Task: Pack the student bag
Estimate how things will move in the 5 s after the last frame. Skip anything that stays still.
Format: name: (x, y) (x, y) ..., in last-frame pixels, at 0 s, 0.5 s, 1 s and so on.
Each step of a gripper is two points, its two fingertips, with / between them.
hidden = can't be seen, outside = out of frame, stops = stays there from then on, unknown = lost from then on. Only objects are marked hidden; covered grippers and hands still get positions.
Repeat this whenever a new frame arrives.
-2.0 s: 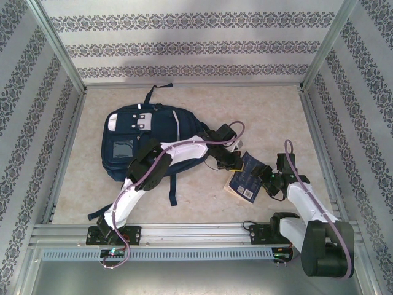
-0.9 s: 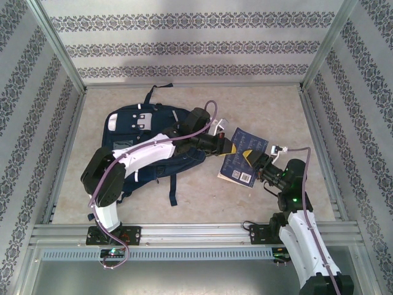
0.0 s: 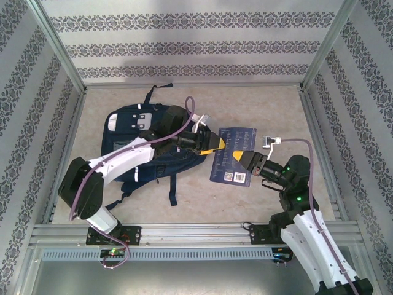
navy blue backpack: (155, 142) (155, 142) (155, 142) (155, 142) (155, 142) (155, 142) (155, 142) (155, 142) (156, 142) (161, 144) (169, 148)
dark blue book: (233, 157) (232, 153) (229, 141) (226, 127) (223, 128) (232, 130) (247, 147) (243, 159) (241, 163) (243, 158) (234, 158)
robot's left gripper: (217, 150)/(224, 147) (223, 147)/(223, 147) (217, 140)/(217, 140) (215, 128)/(215, 128) (213, 130)/(213, 129) (208, 135)/(212, 132) (176, 122)/(187, 117) (180, 131)/(186, 129) (182, 133)/(185, 132) (184, 129)/(184, 129) (181, 121)/(181, 121)
robot's right gripper: (233, 154)/(234, 154) (233, 152)/(233, 152) (241, 150)/(242, 151) (232, 150)/(233, 152) (232, 139)/(232, 140) (239, 140)/(240, 141) (251, 156)/(252, 157) (248, 165)/(249, 166) (246, 168)/(247, 169) (250, 166)/(251, 166) (248, 159)/(250, 160)

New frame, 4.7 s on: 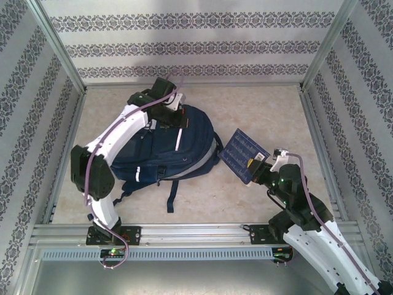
navy blue backpack: (163, 144) (173, 150) (182, 156) (184, 156) (185, 154) (185, 154) (183, 153) (180, 150) (177, 147) stops
dark blue book: (244, 157) (228, 159) (211, 161) hidden hidden hidden hidden hidden hidden hidden hidden
robot's left gripper: (186, 126)/(186, 126) (182, 124)/(182, 124) (186, 125)/(187, 125) (188, 124)/(188, 124) (188, 122)/(189, 122) (192, 121)/(192, 121) (209, 138)/(210, 138) (203, 128)/(203, 127) (199, 125)/(200, 125) (199, 124)/(199, 124) (197, 124)/(198, 123)
robot's right gripper: (250, 161)/(252, 161) (237, 161)/(238, 161) (218, 160)/(219, 161) (191, 152)/(192, 153) (180, 145)/(191, 151) (232, 148)/(245, 153) (233, 162)/(240, 162) (199, 188)/(207, 184) (186, 188)/(195, 182) (188, 184)/(196, 180) (191, 181)/(192, 181)

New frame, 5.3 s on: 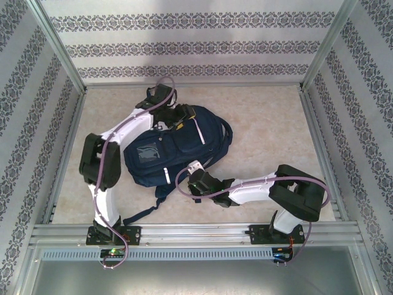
navy blue backpack: (175, 146) (174, 145) (174, 145) (174, 145) (175, 144) (175, 144) (175, 144) (176, 143) (184, 138) (194, 134) (193, 134)
robot's left gripper: (184, 123)/(193, 116) (146, 158)/(154, 146) (144, 187)/(149, 174) (148, 187)/(154, 174) (148, 185)/(153, 172) (148, 185)/(153, 173) (148, 184)/(153, 173) (146, 183)/(151, 172) (143, 177)/(151, 165) (148, 154)/(157, 142) (162, 168)/(170, 157)
robot's right gripper: (191, 182)/(191, 181) (178, 183)/(178, 182) (171, 182)/(171, 182) (187, 177)/(194, 174) (187, 187)/(194, 181) (185, 181)/(192, 177) (191, 176)/(192, 176) (198, 173)/(200, 173) (204, 174)/(205, 174) (193, 176)/(194, 176) (181, 177)/(182, 177)

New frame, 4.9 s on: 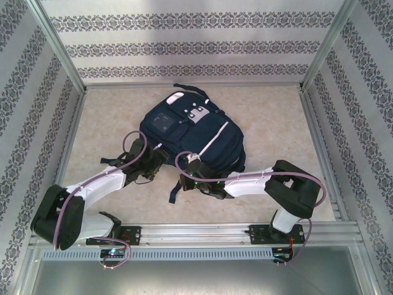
navy blue backpack: (193, 134) (193, 134) (192, 134) (191, 134) (190, 133) (185, 134) (182, 136) (182, 136) (182, 136) stops
robot's left gripper: (158, 169)/(167, 158) (165, 161)/(168, 157) (165, 158)/(166, 157) (163, 157)/(164, 156) (159, 153)/(163, 149) (147, 157)/(156, 145) (156, 173)/(162, 162) (162, 170)/(164, 167) (162, 168)/(162, 168) (160, 169)/(160, 169) (151, 164)/(155, 159)
robot's right gripper: (182, 177)/(183, 177) (179, 178)/(180, 178) (185, 177)/(187, 177) (201, 179)/(203, 178) (214, 176)/(215, 176) (185, 185)/(186, 185) (174, 185)/(175, 185) (174, 185)/(175, 185) (180, 185)/(181, 185) (198, 179)/(200, 179) (201, 179)/(202, 179)

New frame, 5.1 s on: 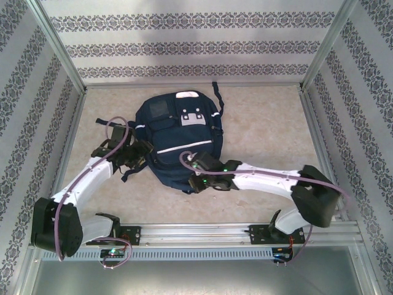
navy blue backpack: (179, 138) (172, 136) (171, 135) (171, 134) (171, 134) (172, 134) (172, 134) (171, 134) (171, 135) (171, 134) (174, 136)
robot's left gripper: (144, 159)/(151, 150) (137, 172)/(146, 158) (142, 176)/(148, 164) (144, 170)/(145, 168) (144, 168)/(144, 168) (144, 166)/(145, 166) (143, 164)/(144, 163) (139, 163)/(140, 162) (136, 161)/(137, 161) (138, 161)/(139, 161) (146, 165)/(147, 164)
robot's right gripper: (193, 182)/(194, 181) (160, 181)/(162, 180) (155, 181)/(156, 180) (158, 180)/(159, 180) (168, 181)/(169, 181) (174, 178)/(175, 177) (176, 176)/(177, 176) (179, 177)/(180, 176) (199, 172)/(200, 171) (205, 164)/(206, 164) (216, 154)/(232, 154)

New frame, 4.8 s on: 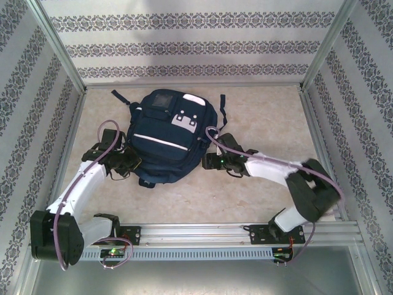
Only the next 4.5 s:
navy blue backpack: (171, 134) (179, 139) (186, 144) (194, 149) stops
robot's left gripper: (139, 162)/(139, 162) (170, 167)/(170, 166) (182, 179)/(183, 179) (173, 188)/(187, 186) (159, 153)/(180, 157) (107, 150)/(130, 147) (114, 144)/(134, 143) (117, 139)/(137, 139) stops
robot's right gripper: (205, 162)/(217, 161) (237, 152)/(255, 155) (243, 157)/(260, 160) (242, 156)/(263, 161) (246, 150)/(268, 150) (260, 150)/(283, 151) (262, 146)/(284, 148) (256, 135)/(277, 136) (253, 132)/(274, 132) (253, 132)/(274, 132)

